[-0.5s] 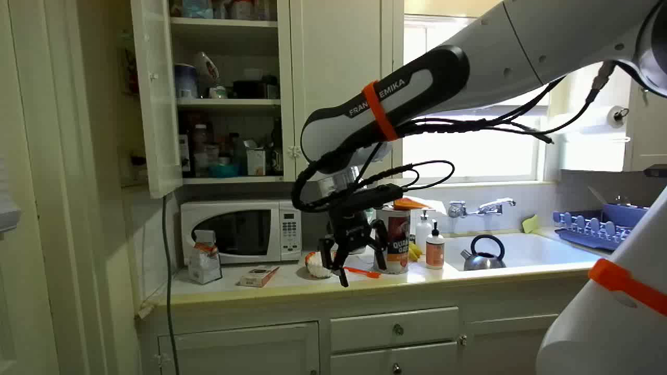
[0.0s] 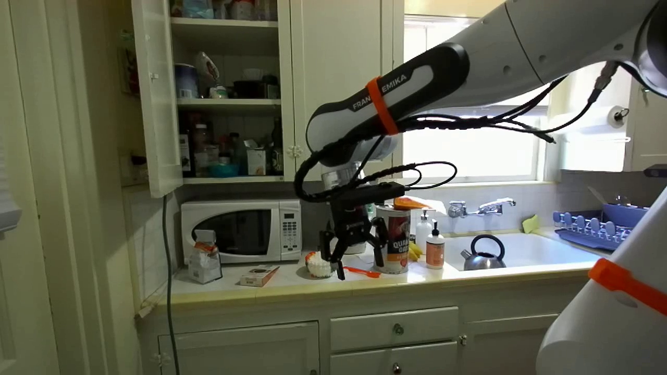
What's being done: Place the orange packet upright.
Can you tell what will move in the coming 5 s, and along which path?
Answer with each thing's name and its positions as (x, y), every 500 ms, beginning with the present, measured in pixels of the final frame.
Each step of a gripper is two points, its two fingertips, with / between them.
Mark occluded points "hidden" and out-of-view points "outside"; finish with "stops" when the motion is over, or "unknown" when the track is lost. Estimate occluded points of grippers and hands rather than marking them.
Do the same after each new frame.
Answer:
orange packet: (415, 204) (415, 204) (415, 204) (415, 204) (415, 204) (415, 204) (415, 204) (413, 203) (410, 197) (410, 192) (390, 184)
gripper: (380, 265)/(345, 278) (406, 232)/(374, 227) (414, 215)/(388, 202) (417, 211)/(391, 198) (446, 212)/(423, 196) (451, 219)/(430, 202) (444, 223)/(429, 207) (439, 211)/(435, 205) (434, 188)/(433, 188) (416, 166)/(416, 166) (400, 162)/(400, 161)

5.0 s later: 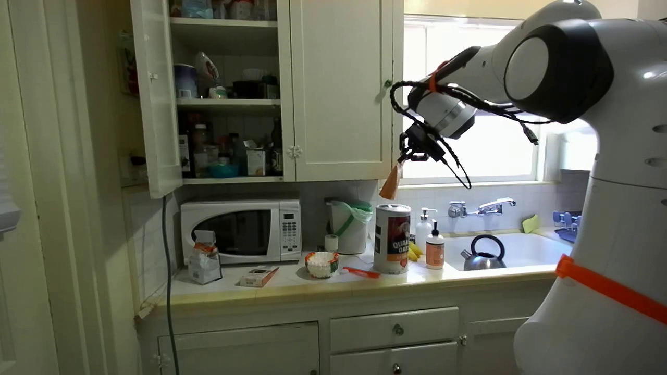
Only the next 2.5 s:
gripper: (400, 162)/(400, 161) (398, 167)/(398, 167) (394, 171)/(394, 170) (396, 173)/(390, 169) (410, 149)/(393, 137) (444, 144)/(417, 139)

